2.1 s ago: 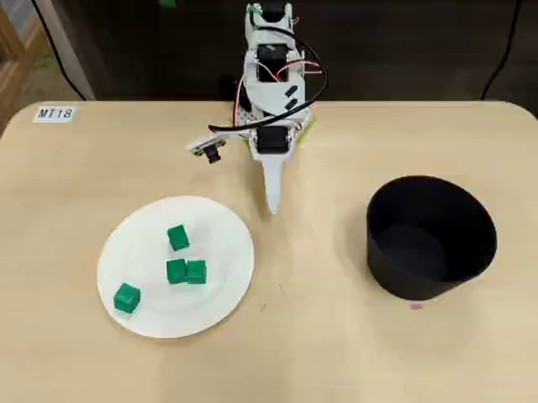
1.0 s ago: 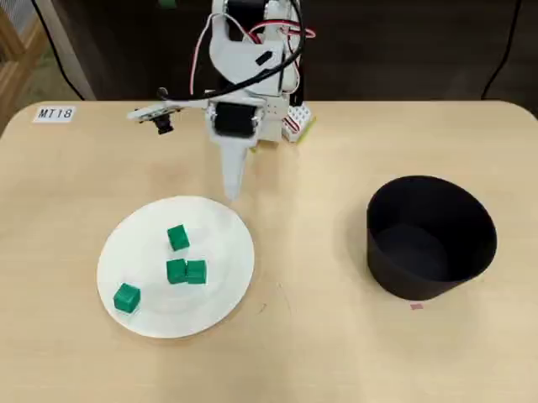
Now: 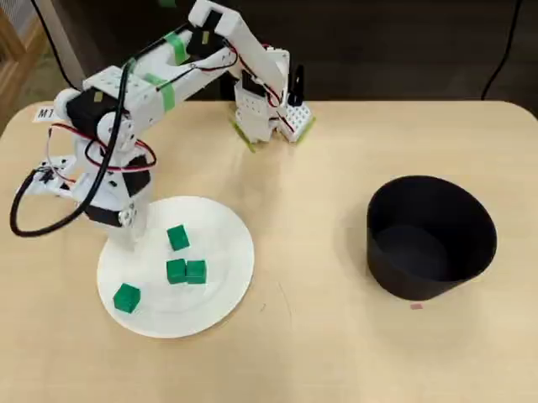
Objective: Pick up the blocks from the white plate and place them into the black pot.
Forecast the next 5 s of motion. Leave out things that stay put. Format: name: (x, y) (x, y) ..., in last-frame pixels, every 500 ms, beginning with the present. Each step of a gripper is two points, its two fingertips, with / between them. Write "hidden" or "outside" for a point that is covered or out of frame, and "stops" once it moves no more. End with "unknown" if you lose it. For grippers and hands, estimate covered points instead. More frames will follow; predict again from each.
green cube: (127, 298) (127, 298) (127, 298) (128, 298) (128, 298) (131, 296) (130, 292) (136, 285) (257, 245) (428, 165) (426, 219)
gripper: (139, 236)/(129, 253) (142, 248)/(114, 298) (139, 262)/(109, 313) (140, 276)/(111, 324) (138, 281)/(109, 323) (137, 284)/(126, 299) (137, 284)/(128, 296) (129, 282)/(119, 295) (276, 226)/(278, 236) (418, 175)/(432, 179) (424, 203)/(438, 208)

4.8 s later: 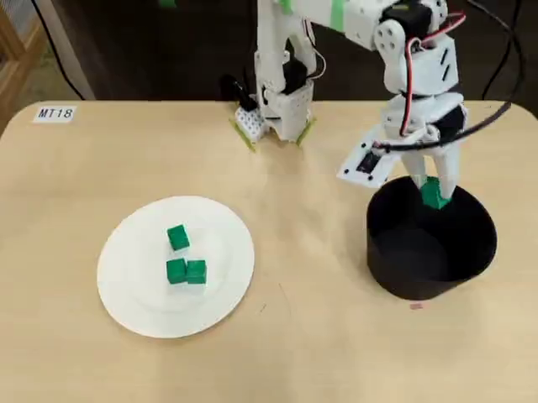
green cube: (435, 193) (413, 257) (398, 260) stops
green cube: (178, 238) (178, 238) (178, 238) (178, 238) (178, 238) (178, 238) (178, 238) (178, 237) (179, 237) (312, 204) (446, 170)
gripper: (428, 192)/(442, 196) (413, 212)/(451, 227) (354, 232)/(354, 232) (220, 216)/(220, 216) (192, 203)/(192, 203) (192, 204)/(151, 223) (196, 207)/(158, 231) (193, 218)/(168, 234) (184, 228)/(172, 235) (205, 258)/(199, 265) (434, 183)/(449, 181)

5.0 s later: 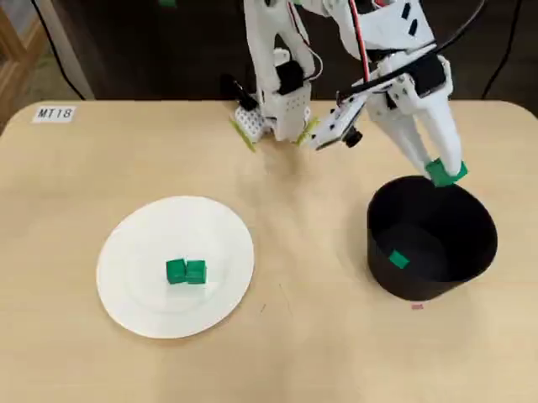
green cube: (446, 170) (430, 208) (415, 246) (412, 254) stops
green cube: (177, 271) (177, 271) (177, 271) (177, 271) (177, 271) (177, 271) (177, 271) (177, 271) (177, 270) (177, 268) (185, 259)
gripper: (434, 183)/(449, 181) (434, 200)/(449, 200) (406, 222)/(431, 225) (200, 201)/(200, 201) (179, 217)/(179, 217) (174, 241)/(174, 241) (167, 243)/(168, 281) (171, 244)/(172, 285) (180, 246)/(182, 284) (185, 249)/(184, 262) (170, 258)/(167, 271)

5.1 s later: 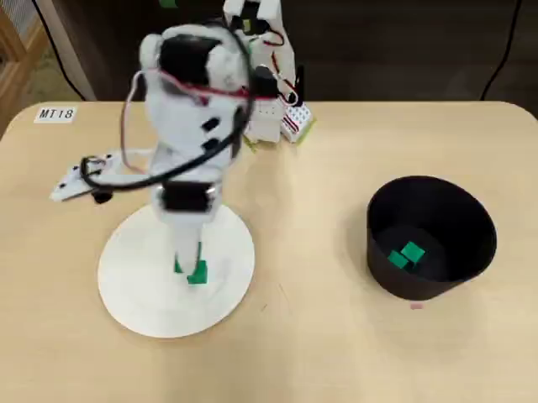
green cube: (187, 257) (399, 192) (436, 203) (439, 235) (435, 248) (433, 253) stops
gripper: (196, 254)/(195, 266) (432, 177)/(450, 180) (434, 200)/(449, 203) (428, 207)/(477, 219) (261, 217)/(261, 217) (219, 217)/(219, 218) (207, 228)/(207, 230) (205, 227)/(209, 268) (205, 232)/(204, 276) (205, 242)/(202, 281) (201, 256)/(199, 269)

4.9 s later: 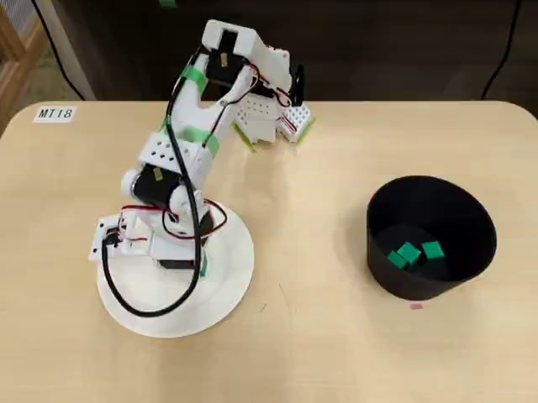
green cube: (197, 265) (226, 248) (364, 199) (412, 210) (439, 224) (434, 245) (429, 266) (427, 275) stops
gripper: (199, 255)/(197, 268) (210, 243)/(208, 255) (397, 194)/(409, 198) (447, 209)/(462, 211) (435, 226)/(448, 229) (406, 217)/(408, 217) (292, 189)/(292, 189) (287, 202)/(287, 202) (276, 208)/(276, 208) stops

